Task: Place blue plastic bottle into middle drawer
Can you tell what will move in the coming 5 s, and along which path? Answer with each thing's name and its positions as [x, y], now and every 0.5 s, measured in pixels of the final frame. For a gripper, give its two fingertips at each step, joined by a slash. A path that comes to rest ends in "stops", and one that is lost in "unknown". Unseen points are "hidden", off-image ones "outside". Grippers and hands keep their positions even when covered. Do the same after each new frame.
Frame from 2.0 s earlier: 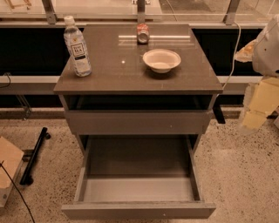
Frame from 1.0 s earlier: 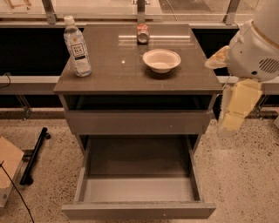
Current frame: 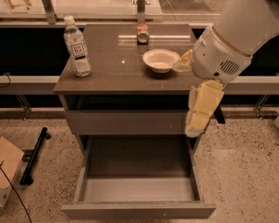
robot gripper with yellow fingers: [191, 134]/[173, 68] [181, 126]/[172, 61] [163, 109]/[165, 46] [148, 96]/[152, 36] [133, 86]/[137, 30] [122, 77]/[126, 25] [115, 70]/[119, 22] [107, 63]/[110, 19] [103, 61]/[106, 17] [98, 62]/[104, 19] [89, 63]/[99, 20]

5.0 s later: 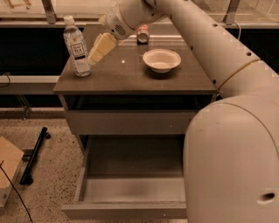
clear plastic bottle with white cap: [77, 48] [77, 48] [77, 48] [77, 48] [77, 47] [78, 45] [84, 40] [95, 49] [102, 59] [113, 77] [130, 109]
robot gripper with yellow fingers: [89, 63]/[99, 20] [82, 64]/[96, 26] [75, 63]/[91, 30] [70, 58]/[82, 36] [68, 56]/[78, 38] [69, 53]/[77, 37] [76, 51]/[84, 32] [86, 60]/[94, 40] [91, 70]/[102, 49] [101, 87]/[112, 66] [117, 118]/[129, 99]

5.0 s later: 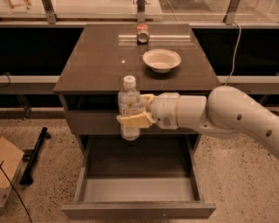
clear plastic bottle with white cap: [130, 109] [137, 123] [138, 124] [143, 131] [146, 140] [146, 141] [145, 145] [146, 151] [148, 158] [149, 164] [152, 168]
robot gripper with yellow fingers: [117, 118]/[129, 99] [125, 131]/[136, 114] [126, 132]/[137, 115] [132, 139]/[142, 122] [136, 146]/[146, 130] [136, 147]/[146, 131] [135, 151]/[145, 135] [137, 157]/[147, 142] [138, 163]/[148, 149] [140, 169]/[150, 155] [143, 172]/[153, 159]

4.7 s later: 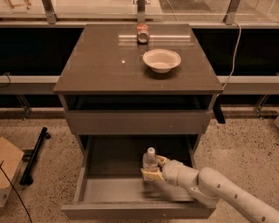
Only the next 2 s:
clear plastic bottle with white cap: [150, 166] [153, 169] [154, 170] stops
robot gripper with yellow fingers: [141, 170]/[151, 157] [144, 173]/[155, 160] [145, 175]/[156, 161] [144, 177]/[157, 161] [143, 179]/[157, 160]

